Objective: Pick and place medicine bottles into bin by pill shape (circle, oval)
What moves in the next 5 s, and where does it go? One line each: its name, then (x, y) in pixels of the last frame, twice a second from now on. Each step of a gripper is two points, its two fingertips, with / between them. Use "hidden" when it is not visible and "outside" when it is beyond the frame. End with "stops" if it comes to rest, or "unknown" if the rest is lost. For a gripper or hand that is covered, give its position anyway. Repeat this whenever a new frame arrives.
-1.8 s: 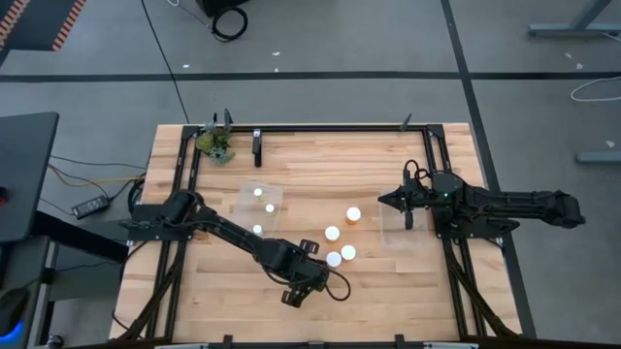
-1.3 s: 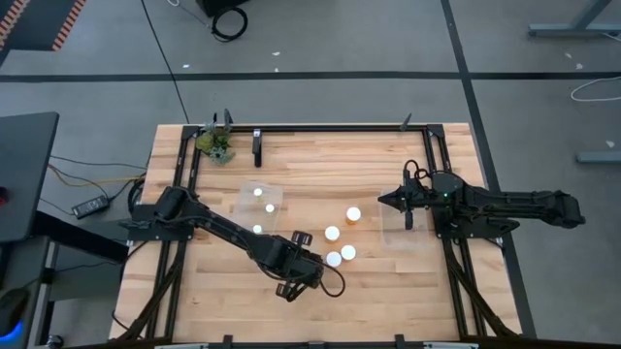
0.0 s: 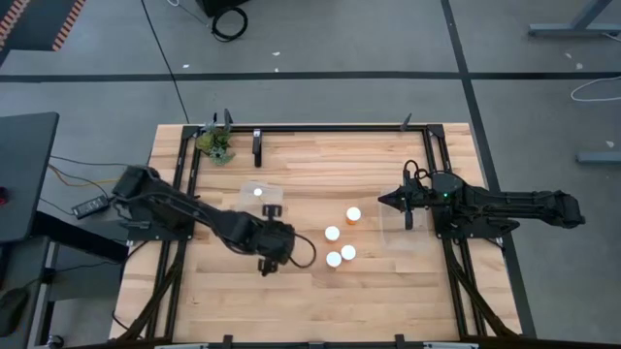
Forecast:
robot's left gripper: (285, 232)/(284, 241) (263, 212)/(264, 220) (250, 209)/(252, 217) (247, 210)/(249, 218) (247, 212)/(249, 219) (246, 211)/(250, 221) (250, 206)/(253, 219) (246, 202)/(248, 212) (250, 212)/(250, 221) (249, 222)/(248, 229) (241, 217)/(240, 224)

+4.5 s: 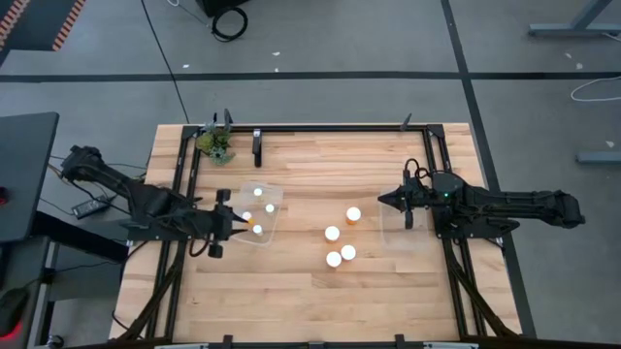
robot's left gripper: (249, 222)/(248, 229) (241, 217)/(240, 224) (242, 218)/(241, 223) (240, 220)/(239, 223) (238, 226)/(238, 227) stops
robot's right gripper: (378, 199)/(378, 199) (380, 190)/(380, 190) (380, 188)/(380, 188) (370, 191)/(370, 191) (346, 201)/(346, 200) (339, 211)/(342, 199) (325, 230)/(327, 215) (322, 233)/(324, 218) (317, 237)/(319, 222) (324, 240)/(326, 226) (331, 243)/(334, 226)

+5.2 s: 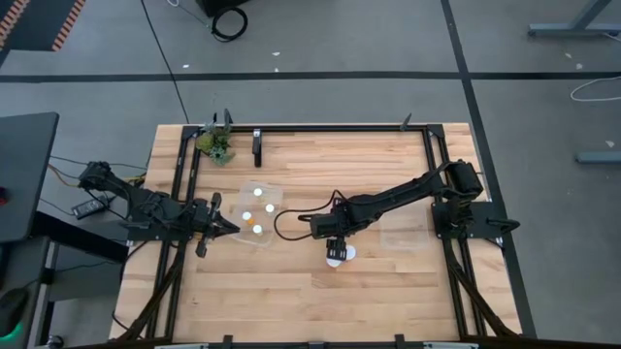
robot's right gripper: (331, 242)/(334, 226) (331, 239)/(334, 226) (339, 237)/(341, 224) (346, 232)/(350, 219) (357, 228)/(361, 215) (365, 223)/(369, 209) (386, 213)/(393, 202) (402, 208)/(410, 198) (398, 210)/(406, 200) (387, 209)/(395, 200) (387, 208)/(394, 198)

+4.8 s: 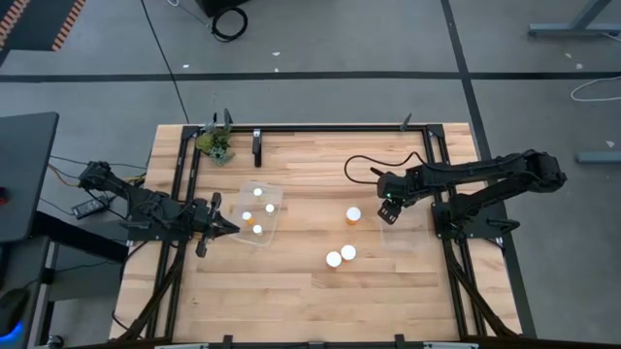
robot's right gripper: (387, 208)/(394, 198) (386, 208)/(395, 198) (383, 208)/(393, 196) (374, 202)/(384, 190) (355, 211)/(363, 196) (346, 220)/(353, 205) (348, 220)/(354, 205) (351, 222)/(357, 209) (351, 222)/(355, 212) (353, 225)/(357, 214) (358, 216)/(364, 206)

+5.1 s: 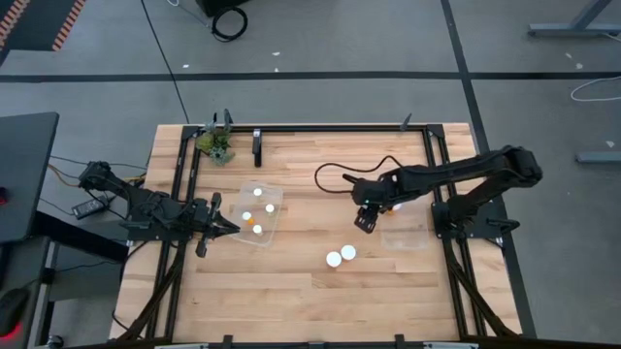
robot's right gripper: (360, 216)/(366, 206) (374, 225)/(380, 214) (387, 224)/(394, 214) (399, 228)/(407, 218) (406, 225)/(414, 216) (405, 217)/(410, 206) (403, 216)/(408, 205) (404, 218)/(411, 208) (404, 217)/(411, 207) (404, 218)/(412, 206) (405, 211)/(415, 199)

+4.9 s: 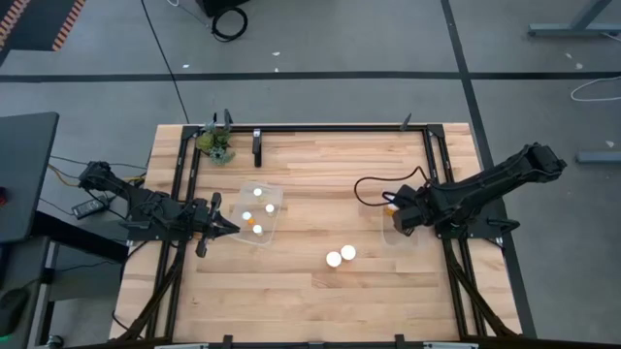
robot's right gripper: (404, 213)/(414, 201) (385, 209)/(395, 196) (361, 224)/(368, 211) (333, 240)/(337, 224) (320, 267)/(320, 250) (327, 269)/(326, 250) (332, 268)/(331, 250) (329, 261)/(329, 246) (333, 236)/(335, 221) (358, 226)/(361, 211) (370, 226)/(375, 212)

